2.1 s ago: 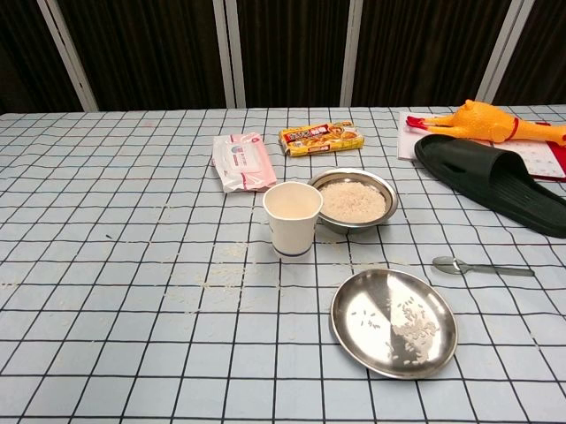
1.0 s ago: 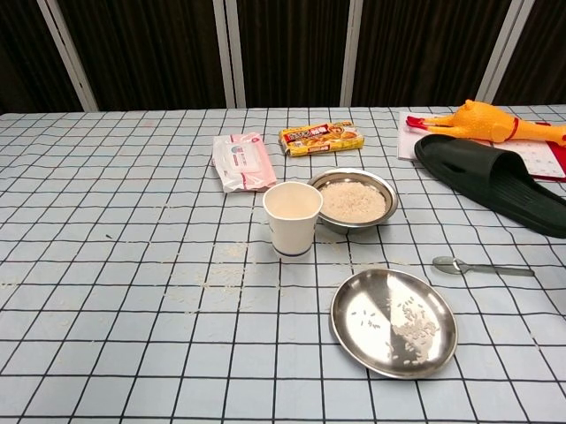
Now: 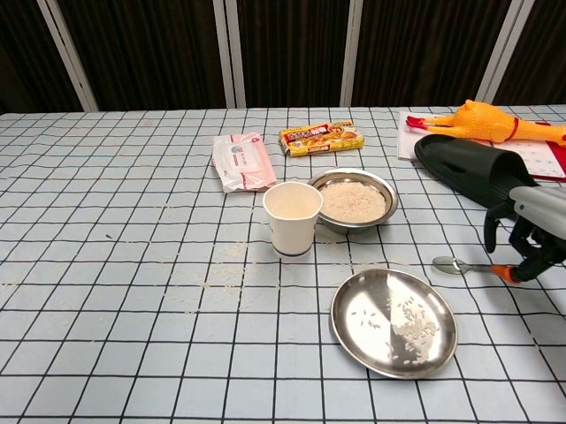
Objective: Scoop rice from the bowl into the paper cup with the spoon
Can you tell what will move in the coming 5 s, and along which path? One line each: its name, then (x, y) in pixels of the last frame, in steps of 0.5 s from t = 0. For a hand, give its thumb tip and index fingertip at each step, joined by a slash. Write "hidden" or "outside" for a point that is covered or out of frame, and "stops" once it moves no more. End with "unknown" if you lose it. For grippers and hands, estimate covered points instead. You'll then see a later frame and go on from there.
clear plastic spoon: (479, 268) (479, 268) (479, 268) (479, 268) (480, 267) (480, 259) (479, 214) (479, 137) (417, 152) (401, 170) (400, 175)
robot hand: (493, 269)/(490, 251) (500, 274)/(498, 258) (506, 276)/(505, 262) (513, 275)/(512, 265) (515, 275)/(514, 267) (515, 267)/(515, 262) (515, 222)/(515, 215) (517, 142)/(516, 135) (449, 144)/(447, 137) (432, 152)/(424, 148) (428, 159)/(420, 153)

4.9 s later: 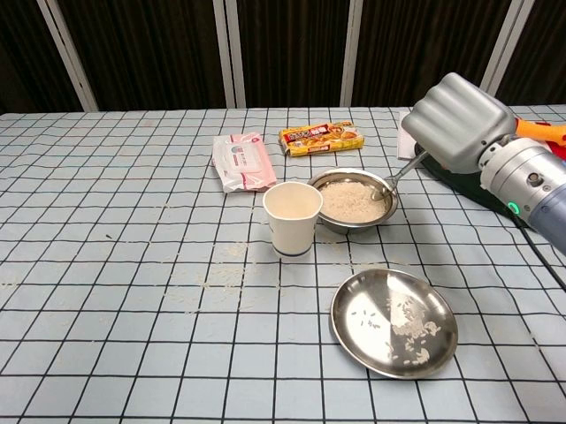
clear plastic spoon: (402, 172) (393, 185) (384, 193) (382, 193) (380, 194) (376, 190) (380, 169) (371, 147) (354, 148) (347, 170) (346, 180)
robot hand: (430, 155)/(422, 150) (419, 171)/(411, 165) (411, 185)/(406, 178) (414, 186)/(412, 179) (413, 191)/(412, 184) (410, 188)/(409, 182) (415, 171)/(414, 165) (404, 153)/(405, 146) (390, 148)/(389, 141) (386, 165)/(383, 157) (386, 168)/(382, 160)

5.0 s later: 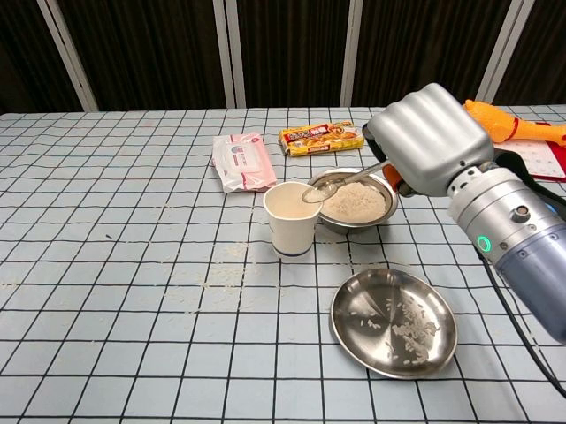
clear plastic spoon: (346, 180) (332, 175) (323, 182) (318, 190) (313, 188) (322, 187) (347, 139) (412, 154) (431, 238) (437, 273) (441, 296)
robot hand: (386, 168)/(382, 160) (371, 157)/(363, 149) (360, 163)/(352, 156) (353, 172)/(344, 165) (347, 170)/(338, 163) (356, 168)/(348, 160) (388, 121)/(383, 112) (453, 145)/(449, 135) (472, 226)/(466, 216) (481, 258)/(475, 249) (501, 274)/(476, 243)

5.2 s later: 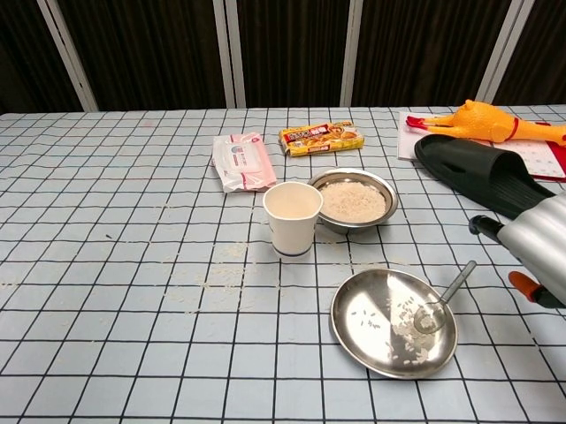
clear plastic spoon: (441, 302) (441, 301) (441, 301) (441, 301) (441, 301) (469, 288) (515, 267) (504, 272) stops
black slipper: (495, 183) (495, 183) (495, 183) (495, 183) (495, 183) (495, 183) (495, 183) (495, 183) (494, 181) (456, 113) (363, 114)
human hand: outside outside outside outside (499, 259)/(447, 246) (522, 257)/(481, 246) (560, 254)/(538, 246) (542, 281)/(539, 269) (509, 198)/(451, 172) (455, 99)/(437, 83) (486, 105)/(482, 90)

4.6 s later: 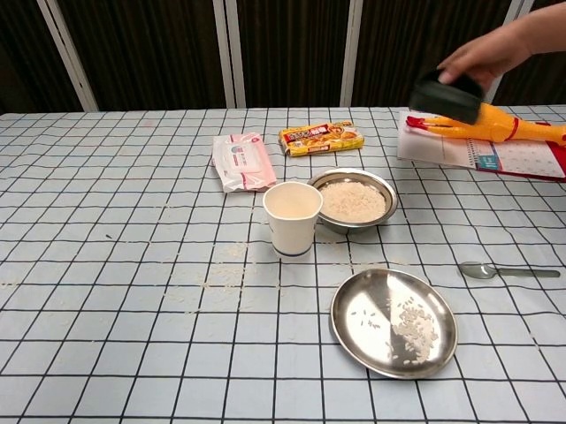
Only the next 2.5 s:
black slipper: (447, 96) (342, 118) (258, 135) stops
yellow rubber chicken: (491, 125) (488, 122) (459, 119) (392, 116) (405, 120) (395, 124)
spiral-bound calendar: (484, 148) (484, 148) (484, 148) (484, 148) (502, 139) (527, 124)
human hand: (443, 79)/(440, 67) (497, 112)/(492, 96) (509, 132)/(504, 116) (459, 125)/(453, 113) (530, 98)/(520, 95) (537, 36)/(530, 61)

